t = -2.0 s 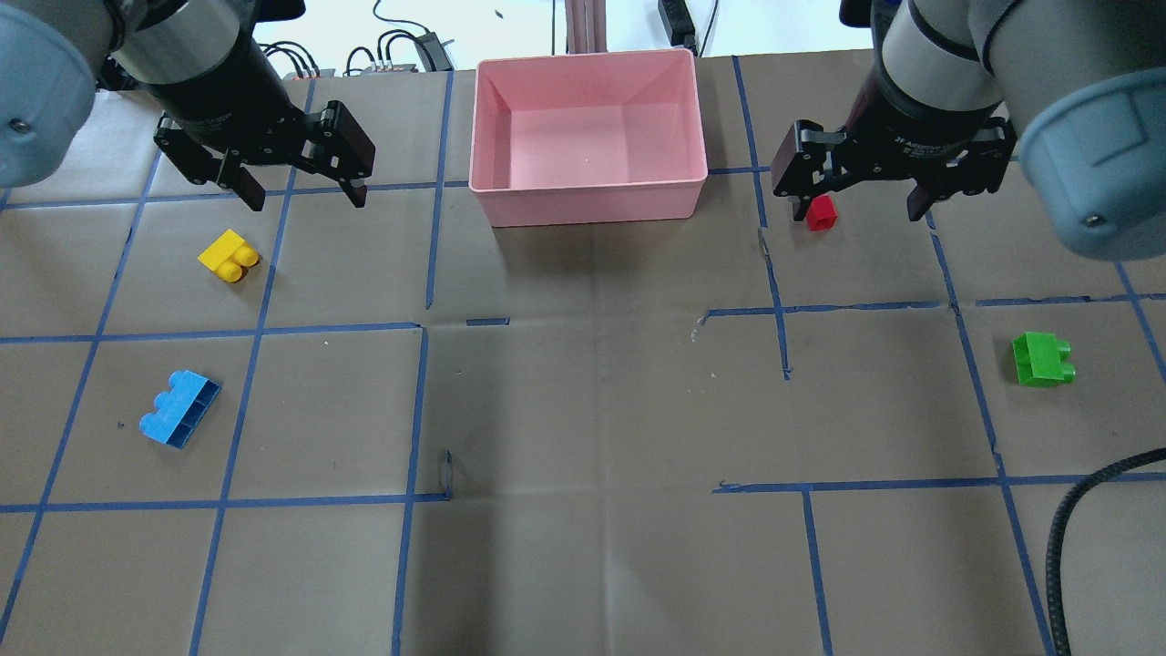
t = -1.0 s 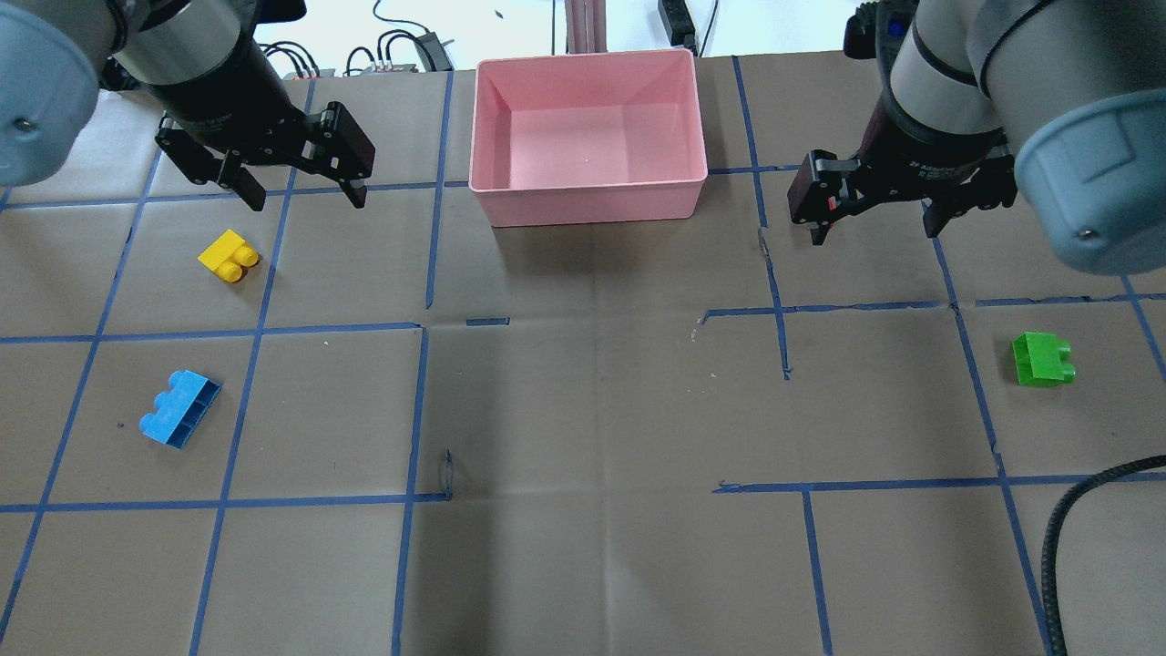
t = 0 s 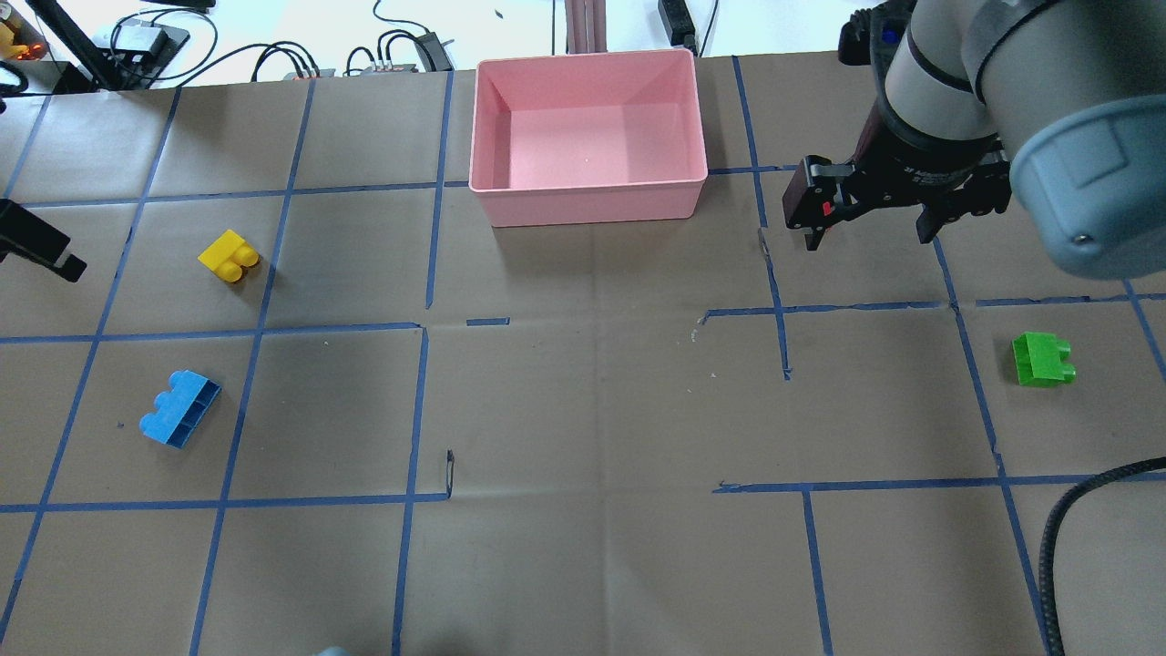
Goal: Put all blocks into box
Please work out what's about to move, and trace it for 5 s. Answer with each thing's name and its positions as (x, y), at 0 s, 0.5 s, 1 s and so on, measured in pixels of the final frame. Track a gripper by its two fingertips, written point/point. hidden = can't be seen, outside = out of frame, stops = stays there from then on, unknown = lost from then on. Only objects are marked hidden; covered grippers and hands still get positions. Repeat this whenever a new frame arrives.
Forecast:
blue block: (179, 408) (179, 408) (179, 408) (179, 408) (179, 408) (179, 408) (177, 408) (176, 407) (162, 395) (117, 339) (129, 231)
robot's left gripper: (8, 270)/(76, 286) (14, 304)/(73, 323) (90, 326)/(147, 343) (136, 349)/(191, 366) (162, 368)/(214, 386) (175, 385)/(224, 405) (169, 395)/(216, 415) (178, 400)/(209, 414) (166, 390)/(198, 404) (91, 324)/(127, 336) (119, 213)/(163, 218)
robot's right gripper: (813, 241)/(916, 235) (818, 241)/(920, 235) (858, 231)/(961, 222) (1009, 217)/(1106, 199) (1056, 236)/(1148, 226) (1038, 273)/(1120, 273) (1032, 299)/(1105, 308) (1028, 312)/(1100, 318) (1010, 345)/(1080, 352) (1025, 361)/(1096, 368) (1031, 363)/(1103, 372)

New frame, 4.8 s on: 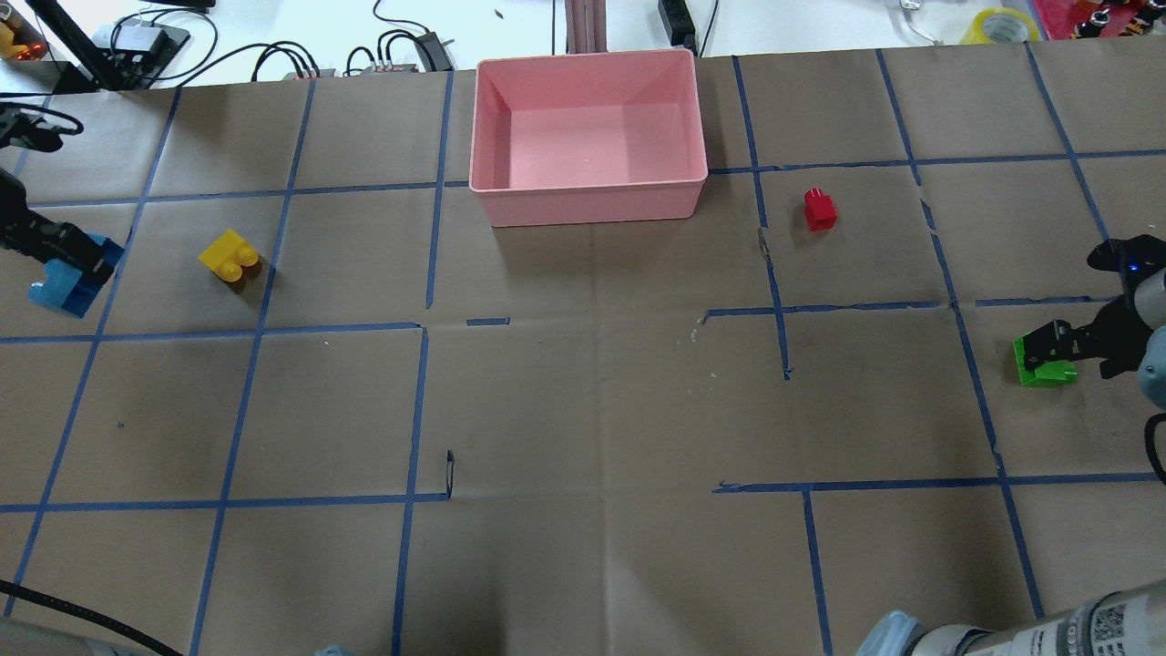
blue block: (76, 273) (235, 148) (407, 106) (532, 87) (532, 115) (547, 155) stops
green block: (1044, 359) (1044, 359) (1045, 360) (1049, 359) (1058, 352) (1091, 332) (1074, 236) (940, 148) (725, 69) (609, 55) (598, 67)
robot's left gripper: (85, 252)/(125, 260) (234, 141)/(280, 137) (425, 81)/(470, 66) (508, 92)/(548, 79) (511, 120)/(548, 110) (500, 107)/(559, 91) (475, 54)/(543, 35) (378, 32)/(451, 21) (199, 56)/(267, 58) (105, 107)/(156, 128) (147, 163)/(186, 189)
robot's right gripper: (1031, 364)/(1103, 372) (1029, 364)/(1100, 372) (1022, 364)/(1091, 373) (1026, 368)/(1075, 375) (1040, 358)/(1087, 364) (1067, 342)/(1118, 347) (1077, 264)/(1134, 262) (913, 163)/(964, 161) (702, 77)/(747, 79) (587, 64)/(628, 67) (575, 75)/(619, 78)

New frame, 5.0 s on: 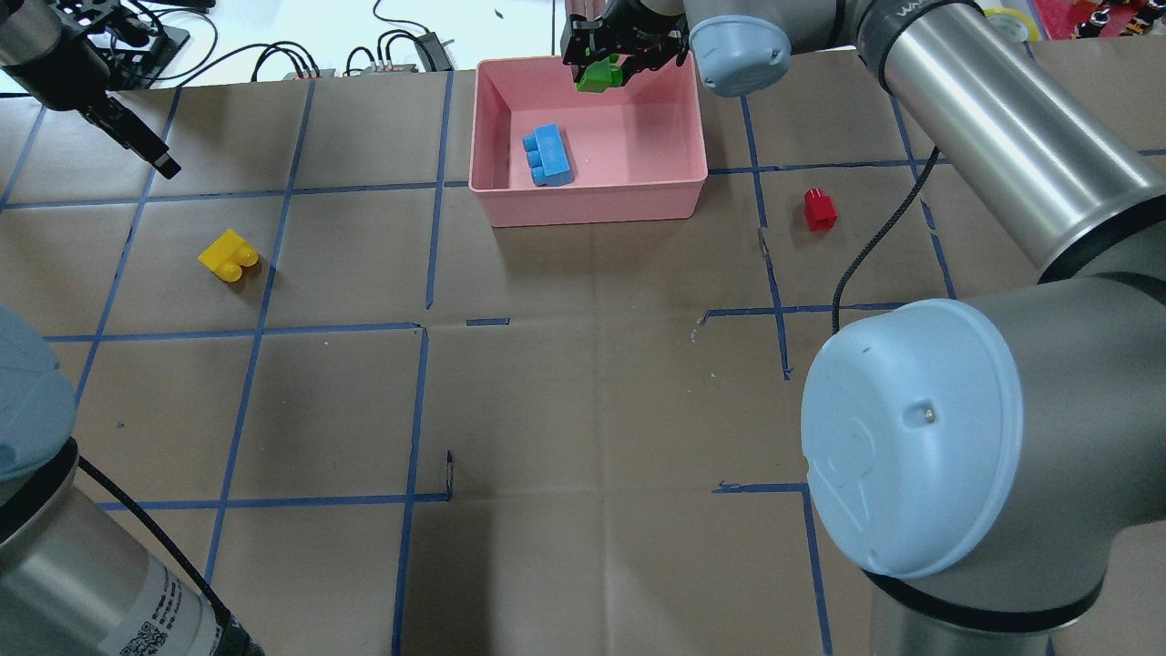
green block: (598, 67) (606, 147) (599, 178) stops
yellow block: (230, 255) (230, 255) (230, 255) (230, 255) (231, 256) (242, 214) (258, 149) (274, 84) (394, 72) (528, 106) (528, 129)
robot's left gripper: (147, 163)/(186, 189) (196, 220)/(235, 247) (210, 239)/(248, 266) (219, 247)/(256, 274) (230, 258)/(256, 276) (214, 238)/(239, 255) (159, 154)/(192, 168) (249, 81)/(291, 80) (422, 69)/(463, 56) (509, 113)/(546, 102) (495, 107)/(550, 94)
robot's right gripper: (575, 75)/(619, 78) (574, 67)/(637, 71) (679, 53)/(750, 52) (803, 104)/(877, 98) (805, 165)/(868, 158) (787, 199)/(846, 192) (784, 213)/(841, 206) (787, 223)/(842, 216) (795, 223)/(832, 219) (804, 217)/(826, 215) (819, 199)/(842, 196)

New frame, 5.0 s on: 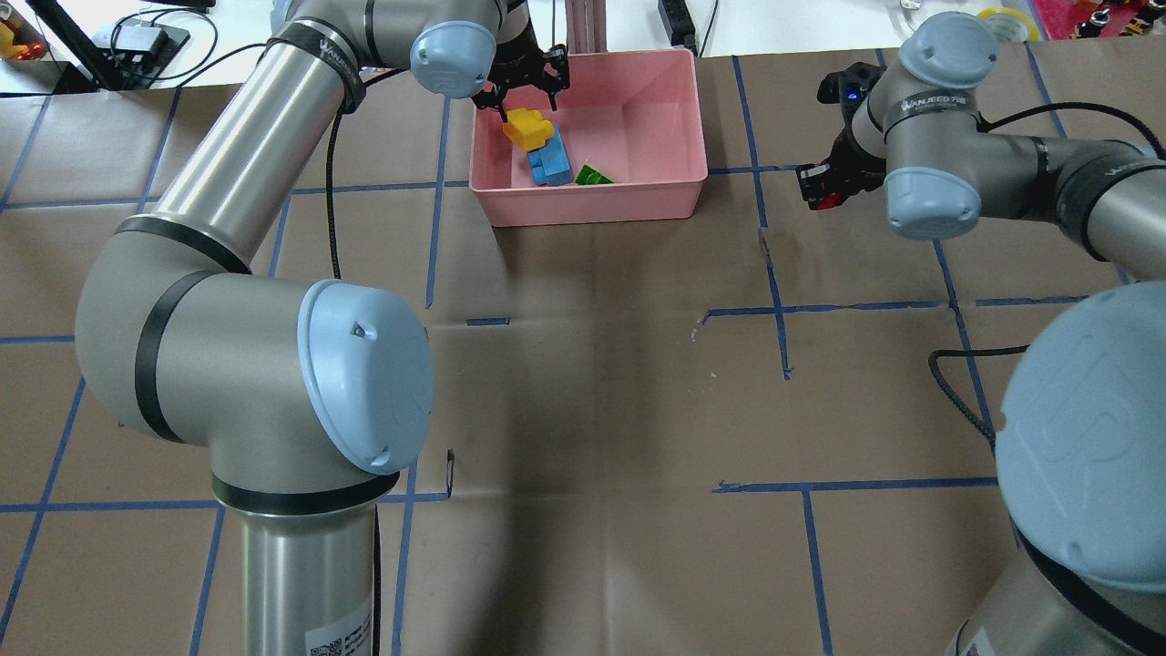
red block: (825, 191) (840, 171) (715, 134) (618, 102) (601, 106) (600, 143) (599, 155) stops
robot's left gripper: (495, 107)/(550, 94) (425, 66)/(493, 54) (297, 99)/(375, 95) (258, 179)/(346, 176) (262, 213)/(353, 209) (278, 211)/(369, 209) (271, 200)/(361, 202) (269, 199)/(359, 201) (261, 197)/(352, 198) (255, 204)/(345, 202) (258, 206)/(349, 204)
robot's right gripper: (819, 199)/(842, 196) (809, 172)/(834, 171) (679, 133)/(704, 140) (600, 109)/(623, 118) (580, 106)/(611, 118) (578, 91)/(640, 112) (651, 99)/(723, 105) (731, 145)/(815, 132) (762, 246)/(855, 230) (786, 254)/(883, 240) (803, 251)/(901, 243)

